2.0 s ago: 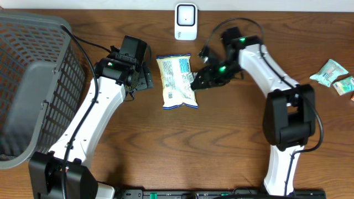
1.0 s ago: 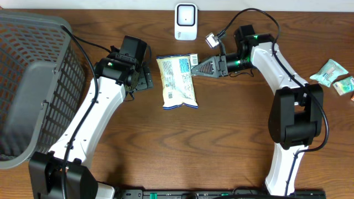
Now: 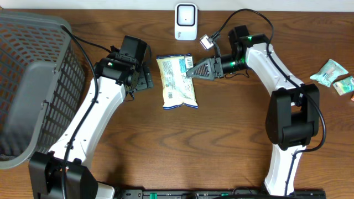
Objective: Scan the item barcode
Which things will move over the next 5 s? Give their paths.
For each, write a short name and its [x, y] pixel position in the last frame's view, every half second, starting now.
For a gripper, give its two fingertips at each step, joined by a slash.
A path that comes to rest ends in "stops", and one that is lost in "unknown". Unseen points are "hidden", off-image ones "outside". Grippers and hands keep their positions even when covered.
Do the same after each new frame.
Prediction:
small black box with round label: [189, 65] [188, 66] [185, 68] [184, 70] [203, 75] [221, 80] [214, 81] [211, 81] [211, 81] [211, 81] hidden
right gripper: [186, 74]/[188, 74] [186, 74]/[188, 75] [183, 77]/[185, 77] [182, 78]/[184, 78] [199, 81]/[199, 75] [216, 84]/[212, 73] [209, 84]/[205, 77] [209, 83]/[201, 79] [213, 83]/[200, 78] [217, 82]/[198, 78] [221, 82]/[200, 79]

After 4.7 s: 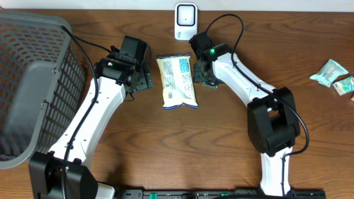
small black box with round label: [211, 81] hidden hidden [218, 78] [218, 78] hidden hidden [236, 76] stops
right gripper: [219, 82]/[197, 77] [223, 83]/[203, 80] [227, 84]/[208, 83] [224, 78]/[201, 75] [223, 80]/[199, 74] [226, 88]/[210, 89] [236, 81]/[214, 80] [246, 73]/[218, 71] [249, 72]/[220, 72] [247, 74]/[221, 77] [244, 76]/[224, 77]

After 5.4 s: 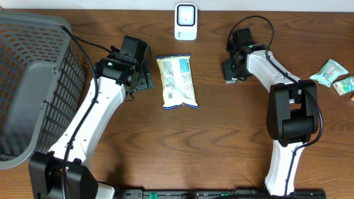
small black box with round label: [233, 76] [224, 51] [217, 31] hidden [186, 7] [184, 8] hidden hidden hidden hidden hidden
right gripper: [240, 76]/[226, 78] [230, 53]/[219, 52] [216, 29]/[208, 26] [192, 12]/[184, 10] [191, 8]/[180, 8] [188, 10]/[179, 10] [189, 9]/[180, 9] [192, 8]/[184, 8] [190, 8]/[183, 8] [198, 10]/[191, 10] [268, 10]/[259, 9]

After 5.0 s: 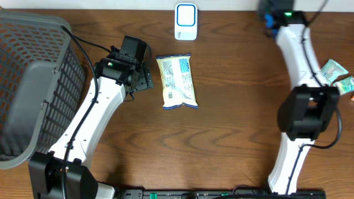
small black box with round label: hidden [319, 55] [317, 60] [313, 64] stops
pale yellow snack bag: [177, 81] [177, 81] [177, 81] [177, 81] [177, 81] [176, 82] [172, 85] [169, 89] [191, 82] [203, 79] [204, 69]
right gripper: [268, 10]/[259, 9] [321, 57]/[312, 51] [320, 65]/[311, 57] [319, 65]/[305, 51] [300, 44]/[290, 38] [224, 57]/[216, 51] [199, 72]/[197, 68] [175, 87]/[178, 85] [198, 80]/[201, 78] [209, 78]/[212, 76] [212, 68]/[214, 68]

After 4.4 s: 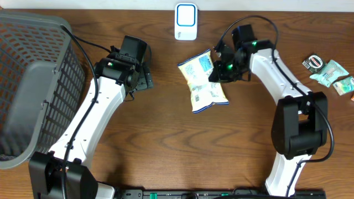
pale yellow snack bag: [203, 81] [204, 70] [205, 59] [204, 51] [203, 44] [204, 58] [201, 53] [202, 54] [202, 58] [201, 63] [201, 64]
right gripper: [209, 80]/[212, 77] [211, 70]/[214, 69] [214, 60]/[216, 60] [214, 52]/[216, 53] [213, 46]/[215, 47] [213, 58]/[215, 59] [211, 54]/[213, 55] [211, 54]/[213, 56] [212, 59]/[214, 60] [210, 63]/[213, 64] [211, 65]/[213, 66]

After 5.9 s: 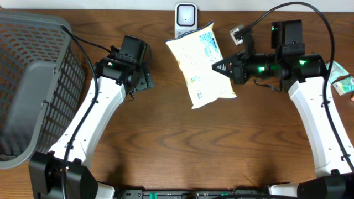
pale yellow snack bag: [201, 66] [203, 65] [204, 65] [221, 66] [249, 70] [249, 76] [237, 81] [229, 84] stops
right gripper: [212, 67]/[214, 68] [212, 66]/[215, 67] [214, 66]/[216, 67] [228, 70]/[230, 69] [246, 76]/[249, 74] [240, 81]/[244, 79] [228, 83]/[230, 77] [222, 83]/[221, 71] [220, 83]/[219, 68] [222, 81]/[222, 66] [228, 78]/[230, 64]

